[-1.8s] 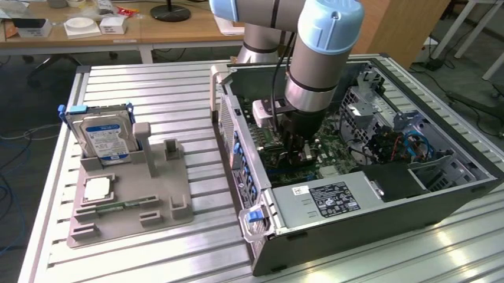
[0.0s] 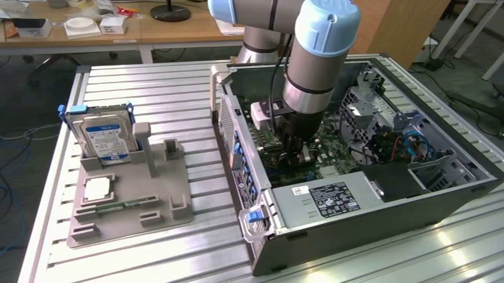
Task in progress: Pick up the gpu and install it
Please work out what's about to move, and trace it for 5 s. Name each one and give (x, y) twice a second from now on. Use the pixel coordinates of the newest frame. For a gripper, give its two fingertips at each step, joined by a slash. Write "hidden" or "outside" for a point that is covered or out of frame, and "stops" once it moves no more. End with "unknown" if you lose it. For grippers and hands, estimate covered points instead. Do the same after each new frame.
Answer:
gripper: (285, 163)/(288, 169) (285, 161)/(287, 168) (286, 155)/(290, 164) (288, 149)/(292, 158) (289, 146)/(293, 155) (290, 144)/(294, 153) (291, 147)/(292, 151) stops

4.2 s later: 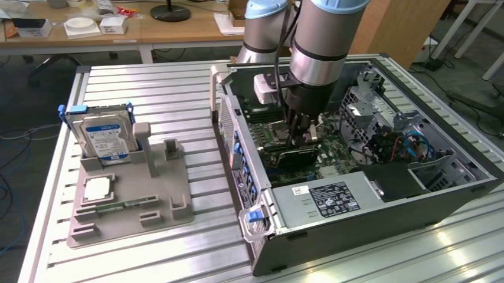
gripper: (292, 149)/(292, 149) (292, 149)/(292, 149) (290, 149)/(290, 149) (282, 150)/(282, 150) (275, 151)/(275, 151) (267, 150)/(267, 150) (261, 148)/(261, 148) (259, 144)/(259, 144) (256, 143)/(256, 144) (253, 144)/(253, 144) (252, 146)/(252, 146)

